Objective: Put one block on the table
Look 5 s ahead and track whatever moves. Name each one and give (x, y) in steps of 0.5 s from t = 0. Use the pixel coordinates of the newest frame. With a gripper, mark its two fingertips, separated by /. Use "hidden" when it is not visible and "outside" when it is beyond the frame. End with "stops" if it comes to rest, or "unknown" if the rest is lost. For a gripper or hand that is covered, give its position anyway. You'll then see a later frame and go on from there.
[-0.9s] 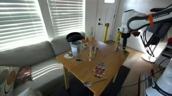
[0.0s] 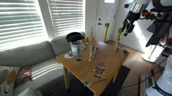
light wooden block: (92, 31) (92, 31) (92, 31) (92, 31) (92, 31) (92, 31) (92, 31) (93, 29) (102, 28) (105, 38) (107, 46)
gripper: (123, 30)/(125, 35) (123, 23)/(125, 29) (114, 23)/(116, 29) (102, 22)/(102, 25) (96, 24)/(96, 27) (92, 26)/(92, 29) (91, 28)/(91, 31) (93, 26)/(93, 27) (105, 16)/(105, 17) (106, 35)/(105, 36) (108, 43)/(107, 44)

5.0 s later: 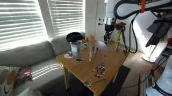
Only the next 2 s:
light wooden block: (107, 46) (102, 47) (100, 48) (99, 49) (100, 49)
gripper: (108, 43)/(107, 44) (103, 44)/(101, 45) (100, 45)/(99, 46) (100, 46)/(99, 47) (101, 47)/(98, 48)

